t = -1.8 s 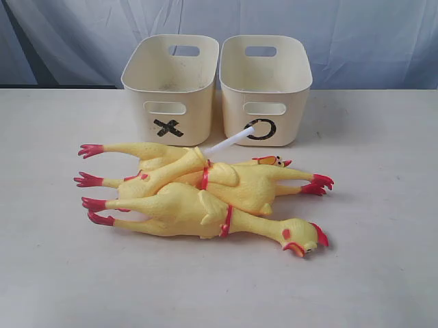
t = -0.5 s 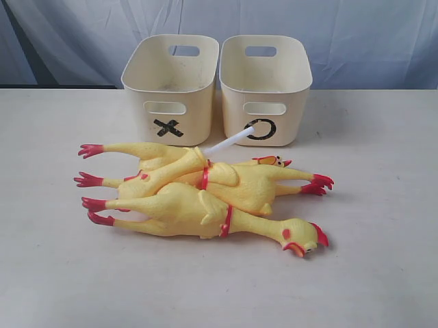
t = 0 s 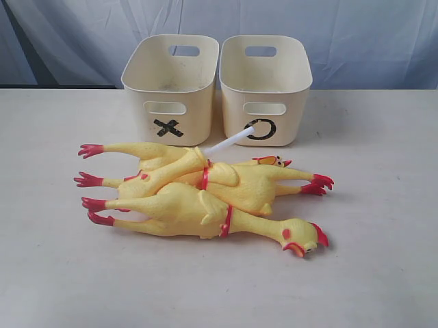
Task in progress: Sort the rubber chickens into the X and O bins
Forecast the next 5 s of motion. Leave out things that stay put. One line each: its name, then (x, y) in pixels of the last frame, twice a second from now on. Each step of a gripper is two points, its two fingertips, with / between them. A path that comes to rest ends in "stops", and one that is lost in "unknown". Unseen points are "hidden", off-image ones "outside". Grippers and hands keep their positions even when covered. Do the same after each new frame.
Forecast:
robot's left gripper: outside outside outside outside outside (133, 122)/(133, 123) (169, 124)/(176, 132) (171, 128)/(194, 155) (170, 124)/(195, 150) (170, 132)/(193, 162) (173, 149)/(193, 179)

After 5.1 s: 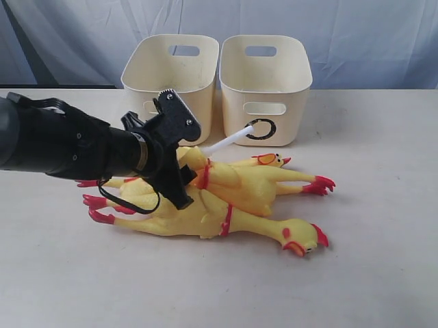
rubber chicken head with white tube: (169, 172) (168, 173) (167, 175) (164, 152) (161, 110) (161, 54) (170, 36) (176, 44) (167, 53) (166, 66) (170, 91)
robot's left gripper: (174, 151)/(193, 182) (182, 159)/(194, 180) (182, 163)/(187, 174) (177, 143)/(182, 152) (183, 96)/(189, 106) (162, 22)/(170, 30) (185, 13)/(192, 20) (188, 25)/(195, 32) (172, 38)/(178, 44) (168, 38)/(182, 52) (161, 30)/(177, 45)

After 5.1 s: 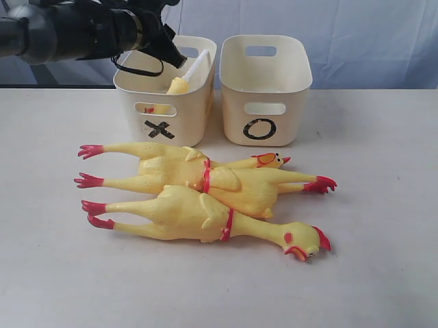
headless rubber chicken body: (257, 188) (257, 188) (257, 188) (257, 188) (257, 188) (257, 188) (257, 188) (257, 188) (257, 188) (259, 186) (261, 172)
robot's left gripper: (156, 20)/(173, 35) outside (140, 33)/(141, 33) (217, 127)/(220, 153) (256, 155)/(260, 188) (274, 145)/(285, 176) (276, 156)/(291, 186) (276, 166)/(291, 194) (276, 175)/(286, 196) (277, 177)/(285, 193) (281, 163)/(288, 178)

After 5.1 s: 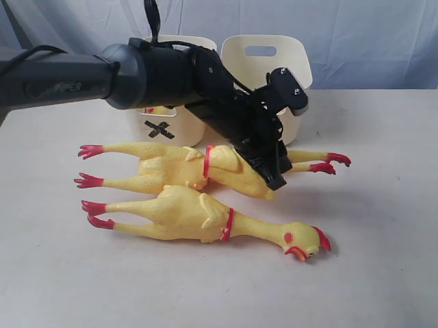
headless rubber chicken body: (261, 169) (261, 117) (205, 51) (157, 24) (164, 33) (163, 44) (161, 55) (179, 87) stops
robot's left gripper: (283, 155)/(290, 171) (285, 101)/(292, 119) (226, 28)/(238, 40) outside (165, 4)/(180, 5) (168, 18)/(182, 19) (155, 16)/(174, 17) (151, 16)/(178, 17) (173, 15)/(184, 18) (161, 30)/(162, 31) (136, 58)/(136, 58)

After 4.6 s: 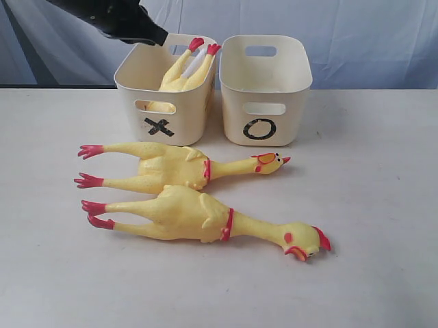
robot's left gripper: (156, 39)/(156, 39) (128, 58)/(128, 58) (82, 96)/(82, 96) (9, 129)/(9, 129) outside outside outside outside outside stops
robot's right gripper: outside outside outside outside outside outside outside (350, 169)/(351, 169) (312, 199)/(312, 199) (272, 223)/(282, 200) (268, 245)/(275, 211)

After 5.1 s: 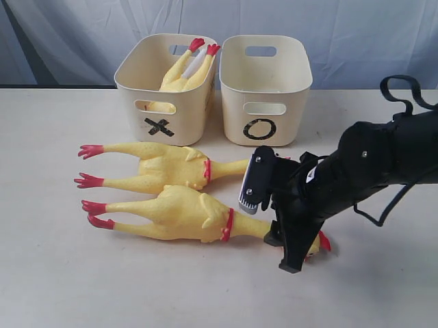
whole rubber chicken with red comb: (206, 222) (206, 222) (206, 219) (170, 158) (202, 29) (264, 0) (281, 13) (286, 29) (280, 40) (281, 34) (281, 29)
robot's right gripper: (268, 245)/(275, 212) (268, 248)/(274, 220) (268, 243)/(271, 228) (250, 235)/(254, 219) (244, 66)/(258, 56) (273, 16)/(287, 12) (308, 64)/(320, 58) (326, 84)/(337, 76) (318, 93)/(329, 86) (325, 86)/(336, 79) (318, 87)/(329, 80)

